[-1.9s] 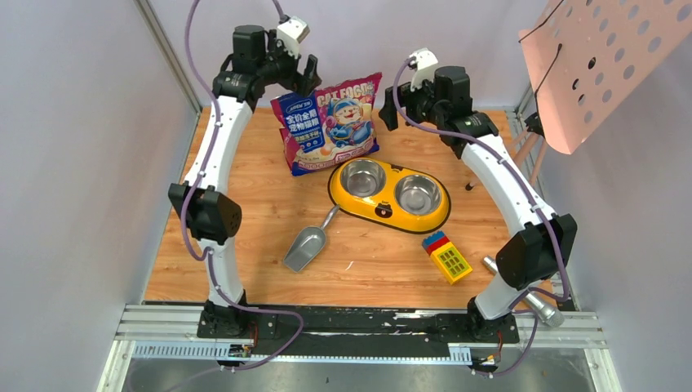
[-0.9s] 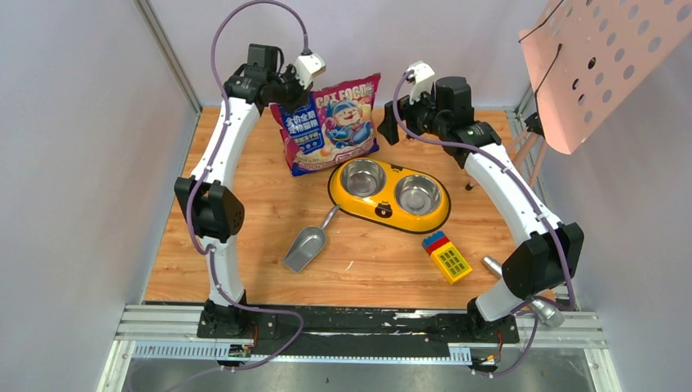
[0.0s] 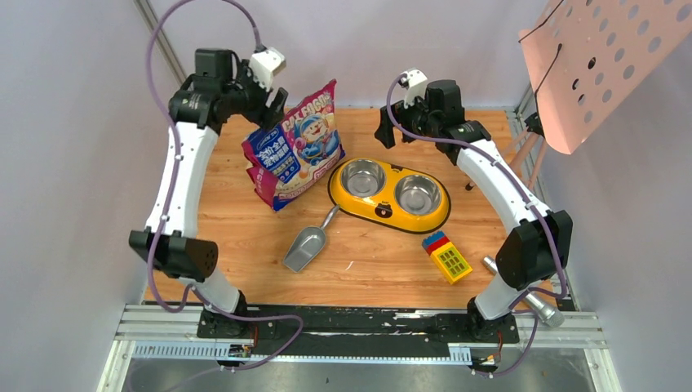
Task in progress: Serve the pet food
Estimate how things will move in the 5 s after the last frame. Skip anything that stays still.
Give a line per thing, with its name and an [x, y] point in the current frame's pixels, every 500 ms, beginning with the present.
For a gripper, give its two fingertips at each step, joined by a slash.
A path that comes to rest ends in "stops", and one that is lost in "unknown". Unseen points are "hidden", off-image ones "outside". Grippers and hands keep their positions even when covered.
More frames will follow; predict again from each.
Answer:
pink and blue cat food bag: [296, 148] [296, 148] [296, 148] [296, 148] [295, 147] [293, 145] [293, 145] [293, 146] [294, 147] [297, 154] [309, 175]
metal scoop: [308, 244] [308, 244] [305, 242] [279, 237] [231, 245] [205, 257] stops
robot's left gripper: [265, 101]/[285, 117] [324, 159]/[330, 181] [332, 195]/[337, 214] [325, 220]/[326, 222] [269, 236]/[269, 239] [241, 227]/[243, 229] [239, 214]/[251, 228] [277, 74]/[297, 96] [284, 120]/[292, 126] [289, 131]/[289, 131] [308, 139]/[312, 139]
robot's right gripper: [376, 135]/[402, 122] [397, 124]/[425, 120] [409, 123]/[439, 122] [410, 121]/[440, 120] [406, 117]/[434, 116] [400, 115]/[428, 113] [398, 118]/[425, 116] [397, 121]/[423, 116] [392, 128]/[415, 123] [352, 136]/[373, 131] [317, 135]/[332, 132]

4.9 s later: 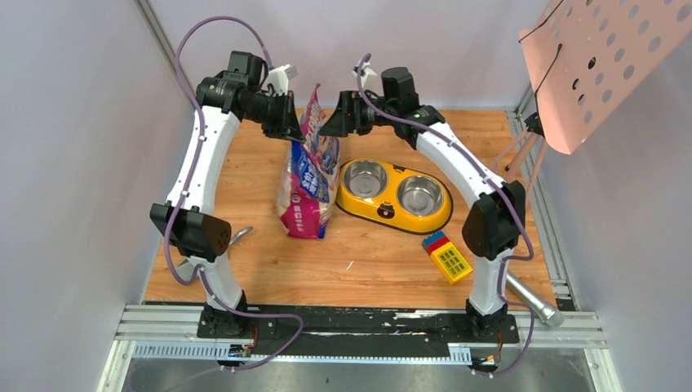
robot's left gripper: [306, 140]/[306, 140] [278, 114]/[289, 112] [295, 140]/[305, 138] [302, 161]/[307, 160] [307, 165]/[307, 165] [310, 168]/[310, 168] [310, 168]/[310, 168] [311, 169]/[311, 169] [311, 171]/[311, 171] [289, 156]/[303, 155] [290, 148]/[306, 145]
robot's right gripper: [320, 133]/[336, 130] [323, 126]/[339, 124] [320, 128]/[333, 126] [322, 152]/[337, 148] [316, 154]/[331, 148] [307, 158]/[321, 154] [310, 156]/[319, 154] [307, 154]/[315, 152] [309, 151]/[313, 151] [311, 152]/[311, 152] [306, 150]/[307, 150]

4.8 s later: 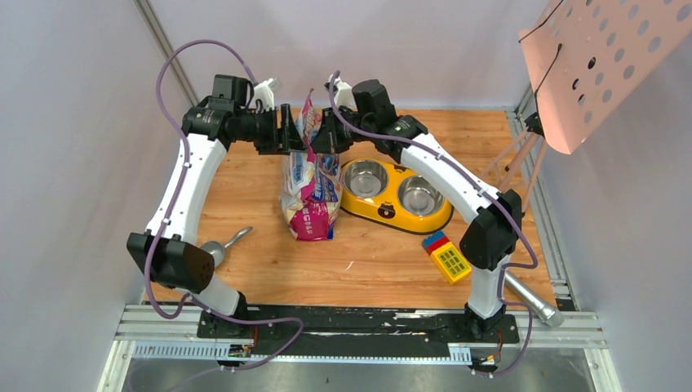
robot's left gripper: [292, 152]/[307, 149] [292, 142]/[307, 140] [288, 156]/[302, 154] [295, 158]/[309, 154] [291, 156]/[304, 153] [282, 147]/[296, 142] [291, 145]/[298, 141] [291, 148]/[300, 145] [297, 149]/[297, 149] [268, 141]/[268, 141] [264, 124]/[286, 123]
robot's right gripper: [309, 149]/[310, 149] [299, 149]/[300, 148] [297, 147]/[298, 147] [295, 146]/[296, 146] [296, 145]/[297, 145] [299, 144]/[300, 144] [300, 144]/[301, 144] [301, 148]/[302, 147] [304, 148]/[306, 148] [328, 136]/[329, 135] [337, 129]/[339, 129]

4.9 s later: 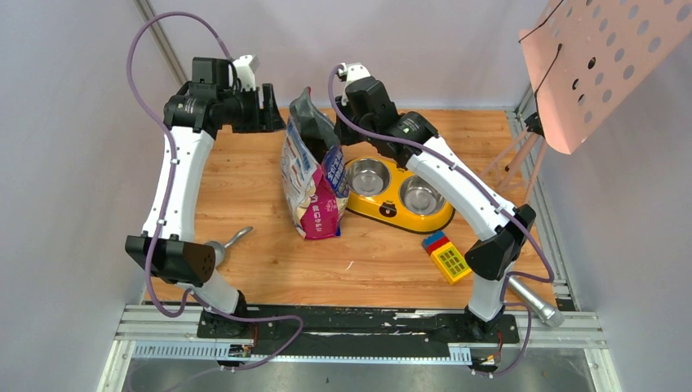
pink and blue cat food bag: [315, 170] [315, 170] [315, 170] [312, 168] [312, 167] [311, 166] [309, 166] [292, 156] stops
robot's left gripper: [263, 127]/[284, 126] [284, 118]/[304, 114] [285, 115]/[300, 114] [276, 115]/[276, 115] [264, 99]/[286, 100] [290, 134]/[309, 132] [282, 142]/[282, 142] [259, 127]/[259, 127] [246, 101]/[268, 103] [269, 100]/[281, 102] [277, 100]/[277, 100]
robot's right gripper: [338, 129]/[339, 129] [317, 107]/[329, 104] [313, 112]/[322, 108] [334, 101]/[335, 101] [322, 108]/[327, 107] [319, 122]/[331, 117] [331, 129]/[333, 128] [318, 126]/[320, 125] [306, 102]/[320, 98] [289, 99]/[302, 94] [302, 102]/[307, 101]

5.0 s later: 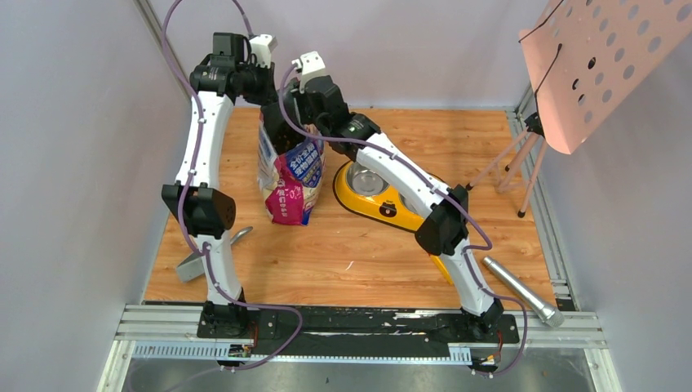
robot's left gripper: [277, 100]/[277, 100] [273, 101]/[273, 101] [279, 102]/[279, 102] [272, 102]/[272, 102] [263, 93]/[277, 99] [214, 88]/[248, 110] [218, 204]/[235, 224] [198, 230]/[211, 247] [194, 235]/[201, 246] [202, 245]/[205, 249] [213, 254]/[213, 254]
robot's right gripper: [303, 101]/[306, 100] [315, 78]/[326, 74] [283, 112]/[305, 99] [314, 105]/[315, 105] [308, 103]/[316, 99] [349, 104]/[378, 89] [373, 179]/[395, 167] [369, 188]/[387, 175] [368, 194]/[386, 183] stops

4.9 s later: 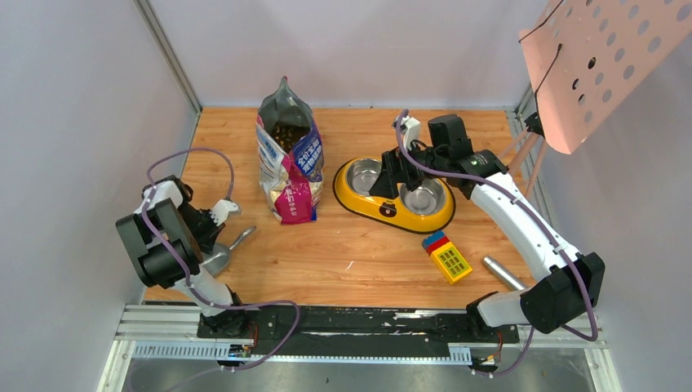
metal scoop: [215, 258] [236, 219] [297, 163] [314, 151] [327, 143] [332, 145] [335, 145] [334, 145] [338, 148] [362, 135] [384, 105]
robot's left gripper: [212, 255]/[212, 255] [234, 205]/[234, 205] [295, 148]/[295, 148] [319, 130]/[319, 130] [328, 131]/[328, 131] [330, 127]/[330, 127] [335, 129]/[335, 129] [335, 129]/[335, 129] [336, 130]/[336, 130] [309, 89]/[331, 116] [230, 102]/[259, 109]
robot's right gripper: [370, 193]/[388, 181] [368, 173]/[385, 159] [360, 144]/[374, 138] [357, 126]/[367, 124] [353, 122]/[360, 121] [355, 126]/[360, 125] [357, 124]/[361, 124] [358, 127]/[361, 125] [359, 127]/[362, 126] [381, 122]/[385, 121] [400, 111]/[406, 111]

